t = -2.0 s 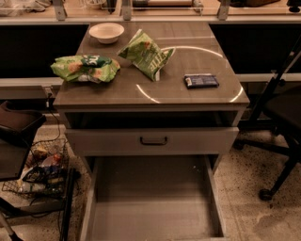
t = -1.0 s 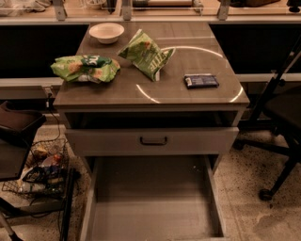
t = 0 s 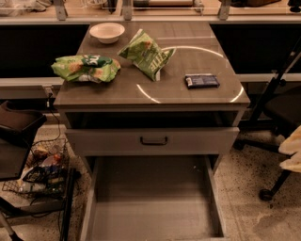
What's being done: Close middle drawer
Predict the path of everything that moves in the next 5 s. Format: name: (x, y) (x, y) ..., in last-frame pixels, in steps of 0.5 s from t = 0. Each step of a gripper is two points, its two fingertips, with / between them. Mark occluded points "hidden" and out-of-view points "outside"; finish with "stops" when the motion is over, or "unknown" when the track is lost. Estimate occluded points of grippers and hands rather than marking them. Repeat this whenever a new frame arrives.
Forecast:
robot gripper: (279, 150)/(280, 165) (275, 184)/(277, 191) (277, 225)/(280, 232) outside outside outside outside outside outside outside outside

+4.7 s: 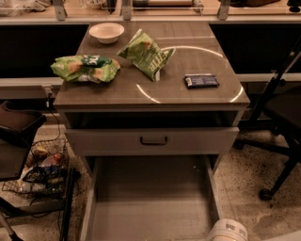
grey drawer with black handle: (153, 200) (153, 195) (153, 190) (153, 186) (153, 181) (153, 176) (153, 169) stops
robot gripper: outside (194, 236)/(199, 238) (189, 232)/(194, 233) (182, 225)/(188, 227) (178, 217)/(184, 218) (173, 207)/(178, 208) (166, 194)/(171, 196) (157, 177)/(162, 179) (162, 183)/(168, 184) (171, 191)/(177, 193) (182, 204)/(187, 205)

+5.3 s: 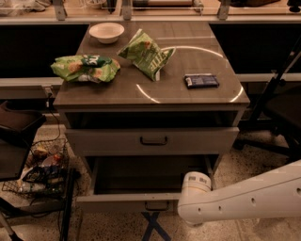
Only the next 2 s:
grey drawer with black handle: (153, 169) (153, 169) (153, 169) (152, 161) (152, 154)
robot gripper: (190, 213)/(195, 215) (189, 213)/(195, 214) (186, 206)/(191, 207) (182, 195)/(188, 197) (180, 186)/(185, 188)

